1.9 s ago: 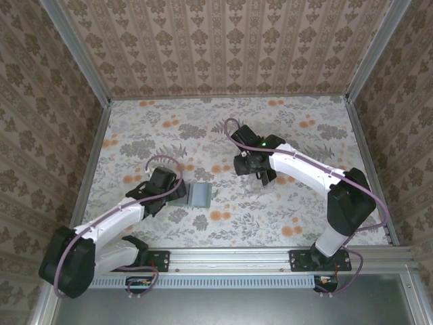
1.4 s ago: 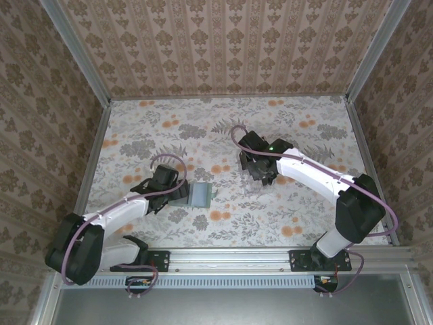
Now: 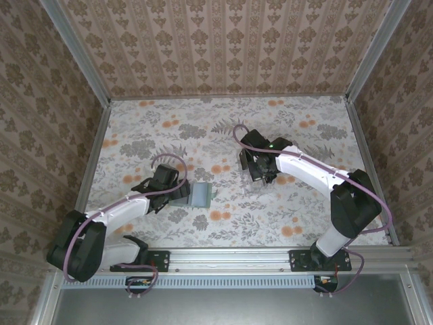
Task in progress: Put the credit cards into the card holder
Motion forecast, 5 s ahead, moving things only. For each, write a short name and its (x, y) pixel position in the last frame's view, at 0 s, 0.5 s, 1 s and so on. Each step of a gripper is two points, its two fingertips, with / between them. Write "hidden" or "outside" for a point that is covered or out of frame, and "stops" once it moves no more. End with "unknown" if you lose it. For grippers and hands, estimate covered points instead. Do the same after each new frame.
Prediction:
green card holder with clear sleeves: (190, 194) (190, 194) (190, 194) (194, 194) (199, 194) stops
black credit card: (256, 172) (250, 170) (245, 167) (239, 167) (230, 176) (218, 185) (212, 182) (209, 183) (207, 185) stops
robot's left gripper: (161, 191)/(183, 186) (156, 189)/(179, 183) (144, 201)/(166, 191) (150, 208)/(173, 198) (154, 204)/(176, 194) (162, 201)/(184, 194) (163, 202)/(185, 195) (161, 205)/(184, 199) stops
robot's right gripper: (262, 172)/(262, 172) (257, 164)/(258, 164) (248, 164)/(249, 164) (241, 166)/(242, 166) (232, 173)/(232, 173) (219, 184)/(220, 184) (215, 180)/(216, 180) (211, 181)/(211, 181) (209, 183)/(210, 183) stops

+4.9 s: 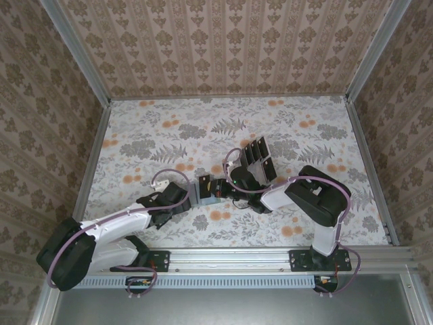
robot's right gripper: (208, 186)/(209, 186) (208, 185)/(208, 185) (206, 184)/(206, 184) (206, 187)/(206, 187) (205, 188)/(205, 188) (207, 192)/(208, 192) stops

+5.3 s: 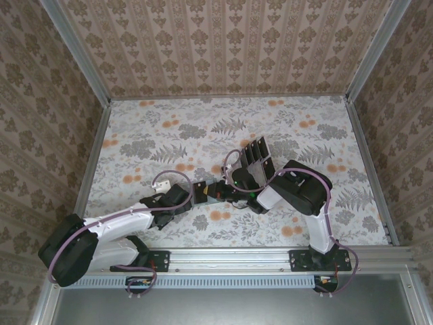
black credit card: (200, 192) (198, 192) (196, 193) (195, 193) (193, 193) (189, 194) (187, 195) stops
robot's left gripper: (159, 207)/(182, 199) (159, 207)/(182, 199) (156, 208)/(179, 201) (147, 209)/(170, 199) (147, 212)/(170, 202) (148, 211)/(170, 202) (148, 211)/(170, 202) (149, 208)/(171, 199) (149, 203)/(172, 194) stops
robot's right gripper: (205, 191)/(205, 191) (201, 191)/(201, 191) (197, 190)/(201, 192) (199, 191)/(205, 192) (200, 191)/(203, 192) (197, 193)/(198, 193) (194, 194)/(195, 194) (192, 188)/(200, 188) (194, 183)/(203, 180) (197, 187)/(203, 186) (193, 191)/(198, 190)

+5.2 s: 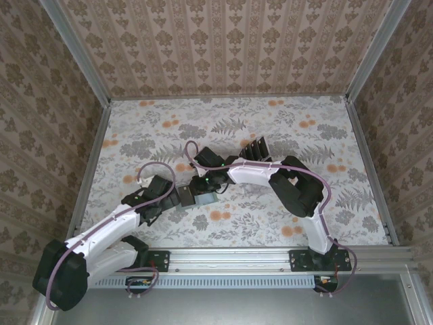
robot's left gripper: (149, 205)/(171, 196) (149, 206)/(171, 196) (149, 205)/(171, 196) (149, 206)/(172, 196) (151, 205)/(174, 196) (153, 206)/(176, 198) (155, 206)/(178, 198) (162, 202)/(185, 196) (170, 199)/(193, 196) (173, 199)/(196, 197) (170, 200)/(193, 197)
robot's right gripper: (192, 192)/(197, 191) (192, 193)/(195, 192) (190, 194)/(193, 193) (188, 192)/(194, 191) (193, 181)/(201, 178) (195, 184)/(203, 181) (198, 189)/(207, 186) (194, 187)/(202, 187) (193, 187)/(201, 187) (192, 186)/(201, 187) (198, 181)/(206, 182)

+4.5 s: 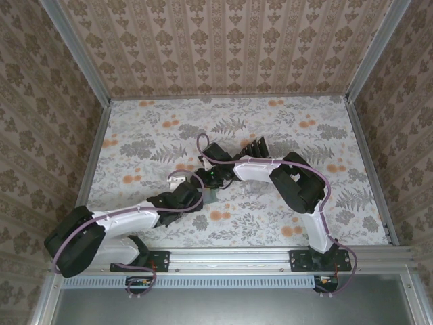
robot's left gripper: (173, 199)/(196, 197) (170, 200)/(193, 197) (169, 201)/(193, 197) (169, 201)/(193, 197) (169, 200)/(192, 197) (164, 202)/(187, 199) (162, 204)/(185, 199) (162, 205)/(185, 199) (161, 205)/(185, 199) (154, 200)/(177, 192) (147, 203)/(170, 193)
robot's right gripper: (192, 186)/(201, 187) (198, 180)/(206, 181) (197, 184)/(205, 185) (197, 188)/(205, 189) (194, 188)/(202, 189) (193, 188)/(201, 190) (193, 188)/(201, 190) (193, 188)/(200, 190) (188, 188)/(196, 190) (184, 192)/(191, 193) (170, 189)/(178, 190)

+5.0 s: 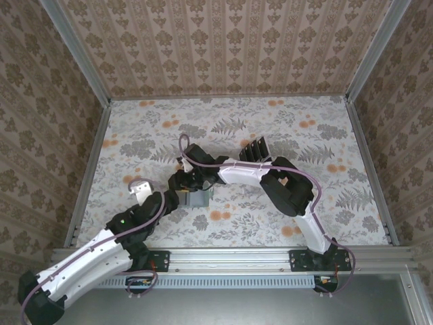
black credit card: (244, 160) hidden (244, 160) (244, 160) (244, 160) (244, 160) (243, 159) (242, 154) (237, 152) (220, 168) (202, 184)
robot's right gripper: (170, 189)/(178, 190) (185, 169)/(193, 169) (260, 157)/(270, 156) (247, 161)/(255, 160) (241, 155)/(248, 153) (242, 158)/(247, 156) (242, 158)/(244, 158) (242, 159)/(243, 158) (239, 149)/(240, 149) (200, 179)/(200, 179) (192, 186)/(192, 186)

